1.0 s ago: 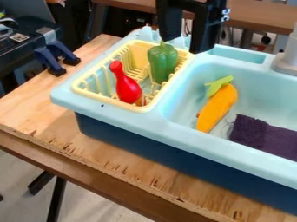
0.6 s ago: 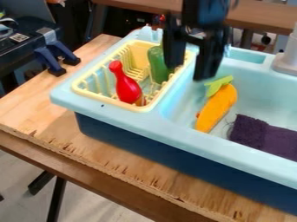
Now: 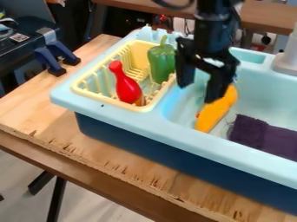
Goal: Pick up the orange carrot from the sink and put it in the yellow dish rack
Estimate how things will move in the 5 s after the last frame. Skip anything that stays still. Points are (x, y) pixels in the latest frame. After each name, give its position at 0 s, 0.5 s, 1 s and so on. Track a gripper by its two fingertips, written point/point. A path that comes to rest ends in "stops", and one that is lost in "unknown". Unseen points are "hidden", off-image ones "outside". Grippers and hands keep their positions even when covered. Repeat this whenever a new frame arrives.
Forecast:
orange toy carrot: (217, 105) (217, 103) (216, 97) (212, 83) (199, 39) (156, 12) (111, 10) (105, 26) (114, 39) (123, 51) (127, 60)
black robot gripper: (186, 85)/(213, 101) (200, 106)/(225, 122) (200, 103)/(219, 116) (197, 92)/(213, 101) (183, 48)/(201, 54) outside outside (90, 34)/(108, 39) (101, 49)/(118, 54) (110, 62)/(128, 67) (116, 69)/(138, 73)

